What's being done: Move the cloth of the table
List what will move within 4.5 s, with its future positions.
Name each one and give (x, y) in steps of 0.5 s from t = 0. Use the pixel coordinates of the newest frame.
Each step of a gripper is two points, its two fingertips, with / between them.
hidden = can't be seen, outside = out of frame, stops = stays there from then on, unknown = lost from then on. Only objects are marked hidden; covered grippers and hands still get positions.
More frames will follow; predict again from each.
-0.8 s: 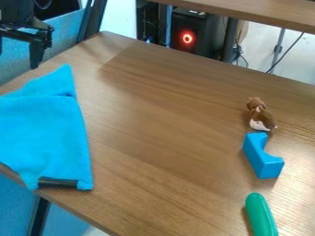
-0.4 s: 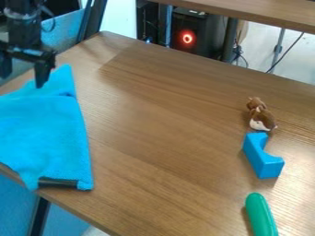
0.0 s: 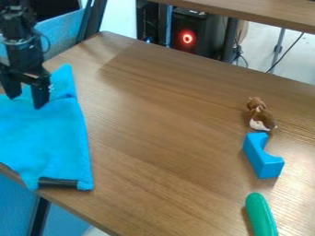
blue cloth: (33, 128) (34, 129) (35, 132) (67, 141) (114, 148) (142, 152) (122, 142) (55, 129) (41, 127) (48, 126)
black robot gripper: (13, 99)/(38, 108) (15, 107)/(32, 116) (15, 113)/(33, 128) (49, 117)/(68, 133) (92, 121)/(114, 136) (117, 122)/(140, 137) (94, 116)/(116, 130) (29, 110)/(50, 121) (16, 108)/(38, 120) (24, 108)/(50, 118)

